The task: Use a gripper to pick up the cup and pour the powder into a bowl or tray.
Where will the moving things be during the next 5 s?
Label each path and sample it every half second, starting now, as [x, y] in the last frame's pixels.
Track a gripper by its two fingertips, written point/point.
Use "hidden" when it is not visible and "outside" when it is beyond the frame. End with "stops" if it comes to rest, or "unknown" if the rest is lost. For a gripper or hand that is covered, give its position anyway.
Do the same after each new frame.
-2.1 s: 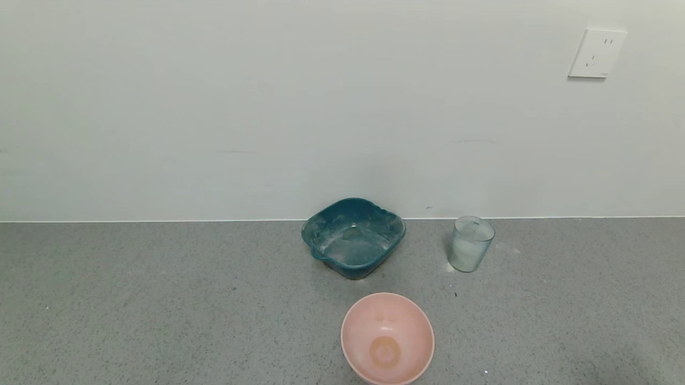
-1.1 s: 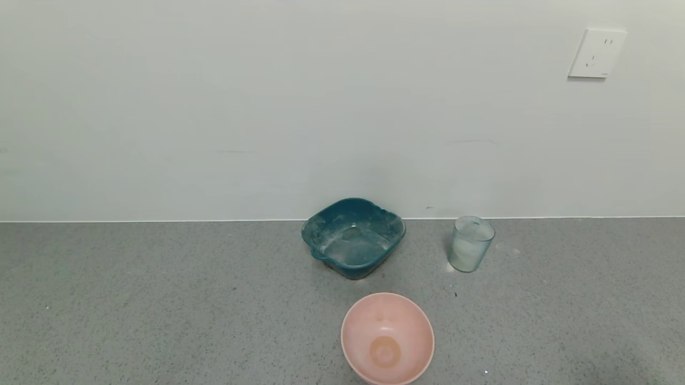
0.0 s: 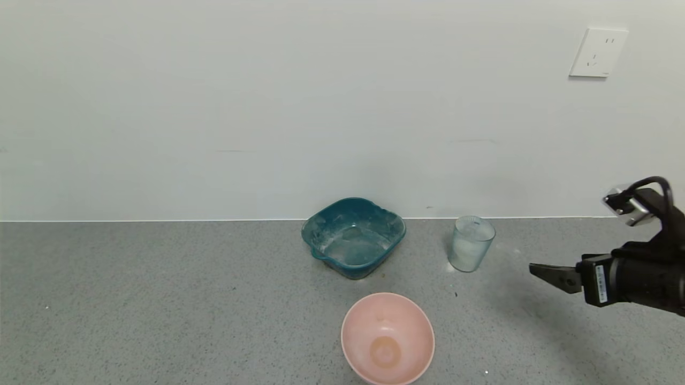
robot's right gripper: [540, 267]/[590, 257] [497, 271]/[541, 264] [477, 264]/[518, 259] [463, 264]/[502, 259] [456, 260]/[495, 255] [453, 254]/[491, 249] [452, 250]/[489, 247] [448, 246]/[485, 242] [448, 243]/[485, 240] [447, 245]/[483, 241] [451, 245]/[480, 242]

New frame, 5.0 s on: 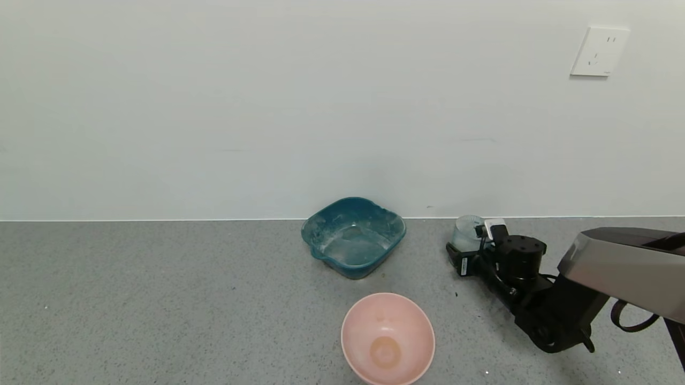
clear glass cup: [468, 243] [468, 243] [469, 236] [472, 224] [462, 211] [452, 197] [441, 187] [427, 187] [408, 184] [395, 184] [389, 190]
robot's right gripper: [451, 245]/[480, 242] [451, 245]/[480, 242] [453, 241]/[482, 237] [454, 231]/[485, 225] [444, 229]/[476, 215] [442, 213]/[470, 192] [436, 204]/[462, 180] [421, 206]/[442, 181] [413, 205]/[429, 178] [401, 202]/[411, 174] [399, 206]/[403, 176]

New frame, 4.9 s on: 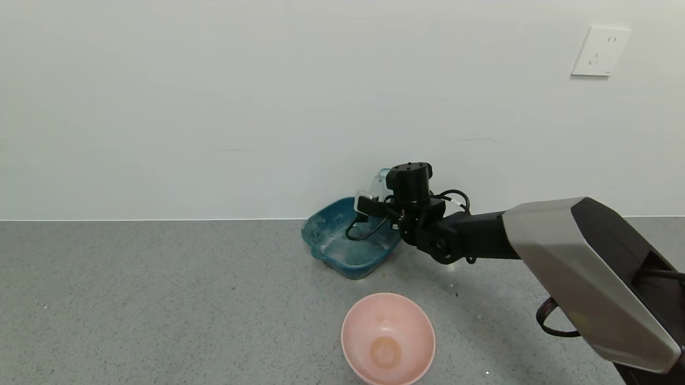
clear glass cup: [390, 189] [388, 191] [387, 192] [388, 194] [389, 195] [388, 195] [387, 195] [386, 195] [387, 195] [391, 200] [406, 206]
robot's right gripper: [399, 207]/[404, 177] [400, 206]/[400, 176] [403, 205]/[397, 176] [407, 206]/[398, 177] [407, 205]/[397, 177] [407, 205]/[396, 176] [407, 205]/[396, 177] [406, 205]/[395, 177] [405, 204]/[395, 175] [403, 217]/[402, 187] [414, 220]/[423, 190]

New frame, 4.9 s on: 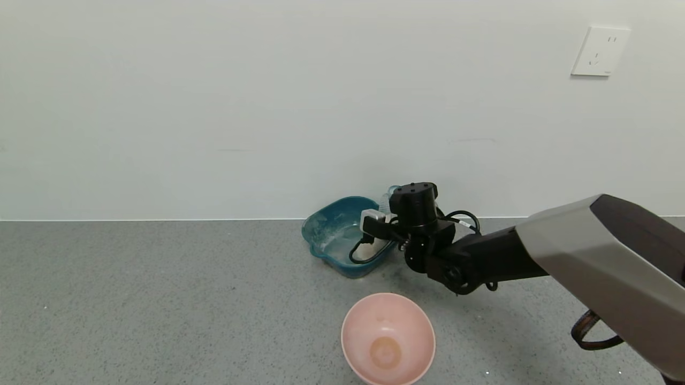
clear glass cup: [398, 206] [428, 205] [458, 203] [485, 220] [495, 225] [495, 228] [494, 232] [492, 235] stops
robot's right gripper: [410, 225]/[416, 194] [428, 214]/[445, 185] [452, 221]/[484, 201] [466, 230]/[507, 227] [474, 231]/[513, 232] [477, 241]/[511, 242] [479, 242]/[512, 243] [475, 236]/[506, 237] [473, 235]/[504, 237] [471, 237]/[507, 238] [474, 244]/[514, 244]

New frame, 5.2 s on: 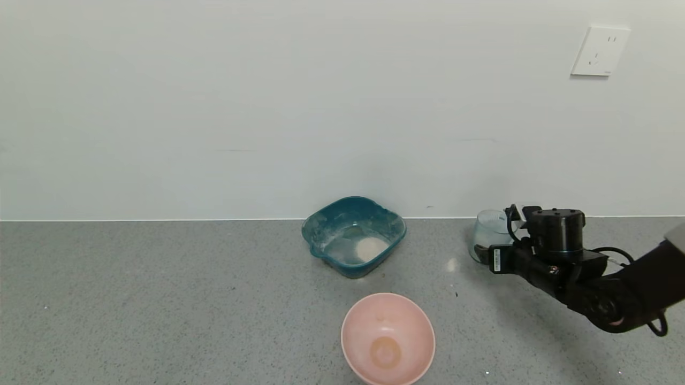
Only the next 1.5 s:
robot's right gripper: [479, 247]/[522, 246] [522, 257]/[577, 253] [636, 307]/outside outside

